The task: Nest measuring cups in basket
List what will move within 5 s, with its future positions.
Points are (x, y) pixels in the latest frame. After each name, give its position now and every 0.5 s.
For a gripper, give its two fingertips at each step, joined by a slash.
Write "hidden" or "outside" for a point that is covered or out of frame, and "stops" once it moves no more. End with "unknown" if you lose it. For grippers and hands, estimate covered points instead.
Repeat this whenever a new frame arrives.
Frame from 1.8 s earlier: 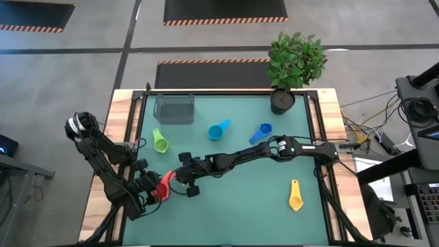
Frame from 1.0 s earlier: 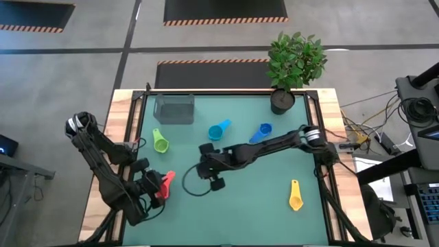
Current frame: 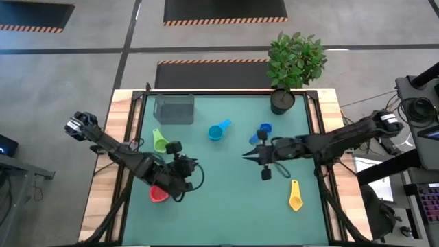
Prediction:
light blue measuring cup: (218, 130) (218, 130) (218, 130) (218, 130) (218, 130) (218, 131) (211, 141) (193, 162) (179, 176) (171, 180) (164, 184)
robot's left gripper: (197, 160)/(198, 162) (212, 148)/(212, 150) (216, 141)/(216, 143) (217, 136)/(217, 142) (217, 136)/(217, 141) (217, 139)/(217, 139) (217, 150)/(217, 150) (201, 177)/(201, 177) (172, 197)/(172, 197) (162, 198)/(162, 198) (162, 196)/(162, 198)
robot's right gripper: (241, 157)/(241, 156) (259, 149)/(259, 148) stops

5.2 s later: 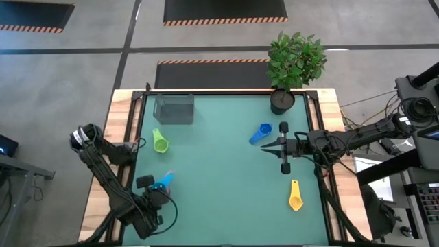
green measuring cup: (160, 141) (160, 141) (160, 141) (160, 141) hidden hidden hidden hidden (174, 143) (172, 157) (170, 174)
robot's left gripper: (161, 197)/(161, 199) (161, 198)/(161, 199) (178, 189)/(178, 189) (187, 173)/(187, 173) (177, 158)/(180, 161) (164, 148)/(169, 153) (165, 146)/(169, 150) (167, 149)/(168, 149) (175, 153)/(175, 153) (180, 170)/(180, 170) (167, 188)/(167, 188)

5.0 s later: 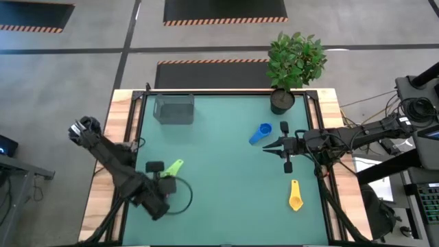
green measuring cup: (170, 174) (163, 182) (162, 185) stops
robot's left gripper: (167, 188)/(167, 188) (157, 203)/(157, 203) (157, 197)/(157, 197) (157, 199)/(157, 199) (157, 197)/(157, 200) (177, 189)/(178, 193) (213, 172)/(213, 174) (228, 159)/(228, 160) (224, 157)/(224, 159) (214, 142)/(215, 144) (206, 134)/(207, 136)
robot's right gripper: (263, 149)/(263, 148) (263, 149)/(263, 148) (263, 149)/(263, 148) (263, 149)/(263, 148) (263, 149)/(263, 148) (263, 149)/(263, 148) (266, 152)/(266, 151) (271, 145)/(271, 144) (268, 144)/(268, 143) (267, 139)/(268, 139) (261, 132)/(261, 132)

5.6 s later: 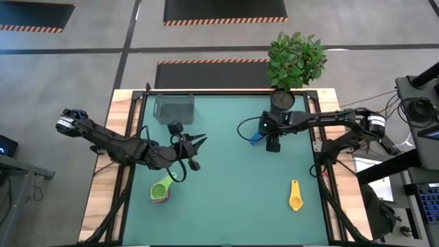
dark blue measuring cup: (261, 132) (260, 132) (252, 132) (232, 137) (219, 138) (211, 138) (206, 139) (204, 138) (202, 137) (186, 155) (161, 175)
robot's left gripper: (205, 135)/(206, 137) (205, 135)/(206, 137) (202, 140)/(202, 141) (195, 150)/(196, 152) (195, 150)/(196, 157) (198, 141)/(201, 151) (197, 137)/(200, 144) (198, 139)/(199, 140) (198, 140)/(198, 140) (195, 155)/(195, 155) (163, 177)/(163, 177)
robot's right gripper: (263, 135)/(263, 128) (264, 133)/(264, 132) (252, 140)/(252, 140) (230, 142)/(230, 142) (217, 143)/(217, 143) (204, 144)/(204, 144) (200, 145)/(200, 145) (202, 143)/(202, 143) (200, 152)/(204, 146) (208, 158)/(212, 151) (219, 167)/(219, 160)

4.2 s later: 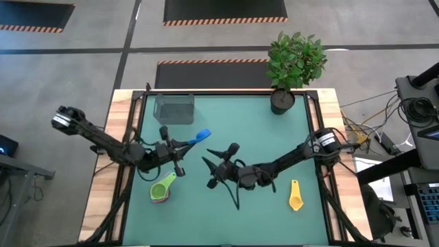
dark blue measuring cup: (200, 137) (176, 167) (160, 182) (159, 193) (158, 193) (159, 191) (159, 191) (160, 191) (163, 189) stops
robot's left gripper: (195, 142)/(195, 142) (184, 170)/(184, 170) (159, 183)/(159, 183) (161, 194)/(161, 194) (163, 186)/(163, 186) (162, 186)/(162, 186) (163, 185)/(163, 186) (163, 184)/(162, 187) (164, 176)/(164, 179) (181, 167)/(180, 171) (190, 170)/(188, 174)
robot's right gripper: (203, 156)/(206, 150) (213, 160)/(215, 152) (222, 168)/(223, 161) (223, 166)/(223, 160) (223, 166)/(223, 160) (223, 166)/(223, 160) (223, 166)/(223, 160) (223, 166)/(223, 160) (223, 166)/(223, 160) (225, 166)/(225, 161) (243, 183)/(244, 178)

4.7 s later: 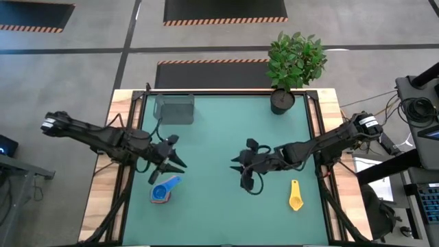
yellow measuring cup: (296, 197) (296, 197) (296, 197) (296, 195) (296, 193) (297, 190) (276, 188) (256, 185) (235, 181) (215, 176) (215, 176)
robot's left gripper: (186, 168)/(185, 172) (191, 171)/(189, 174) (191, 171)/(189, 174) (191, 170)/(189, 174) (191, 170)/(189, 174) (191, 170)/(189, 174) (192, 170)/(190, 174) (191, 180)/(190, 182) (188, 186)/(187, 188) (200, 176)/(199, 183) (210, 173)/(208, 184)
robot's right gripper: (228, 168)/(229, 163) (262, 192)/(264, 188) (293, 215)/(295, 210) (296, 217)/(297, 212) (295, 215)/(296, 211) (295, 211)/(295, 209) (287, 207)/(287, 207) (249, 198)/(249, 198) (225, 182)/(225, 182) (219, 181)/(219, 180) (219, 181)/(219, 180)

